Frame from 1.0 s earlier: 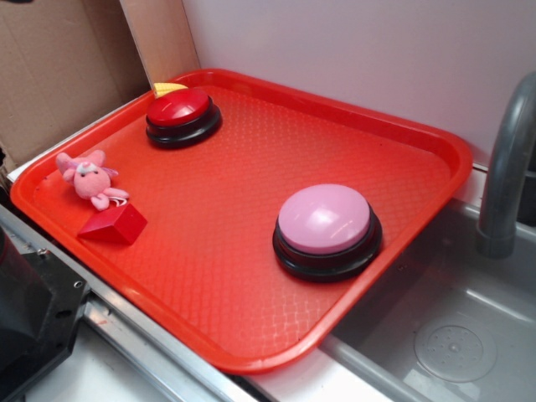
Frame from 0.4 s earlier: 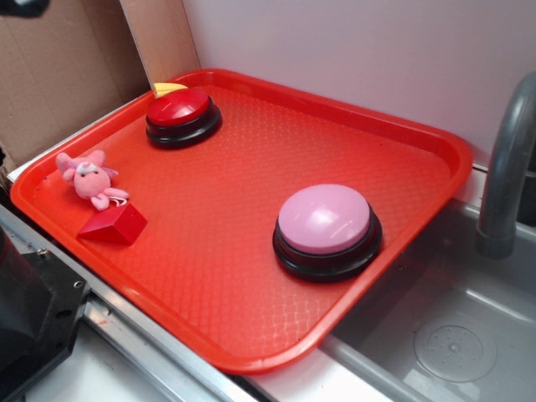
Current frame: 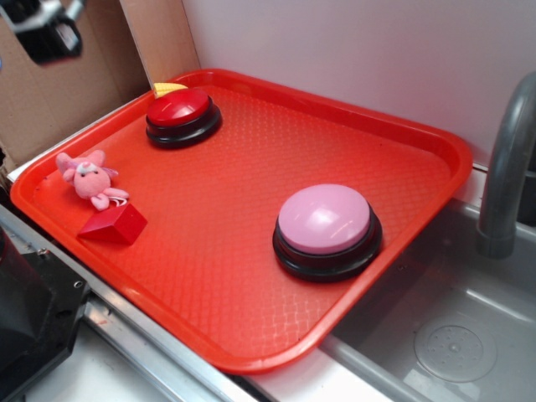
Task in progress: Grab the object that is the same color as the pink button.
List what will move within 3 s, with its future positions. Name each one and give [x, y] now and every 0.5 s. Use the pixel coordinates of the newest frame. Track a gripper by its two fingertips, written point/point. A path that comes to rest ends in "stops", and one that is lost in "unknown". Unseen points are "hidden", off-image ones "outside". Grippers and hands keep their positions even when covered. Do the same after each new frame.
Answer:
pink plush bunny: [90, 178] [90, 178] [89, 179] [87, 179] [79, 175] [105, 125] [137, 90]
robot's right gripper: [3, 77]/[68, 62] [23, 147]/[89, 127] [52, 177]/[112, 160] [59, 193]/[114, 176] [69, 177]/[104, 166] [105, 124]/[139, 123] [135, 86]/[164, 91]

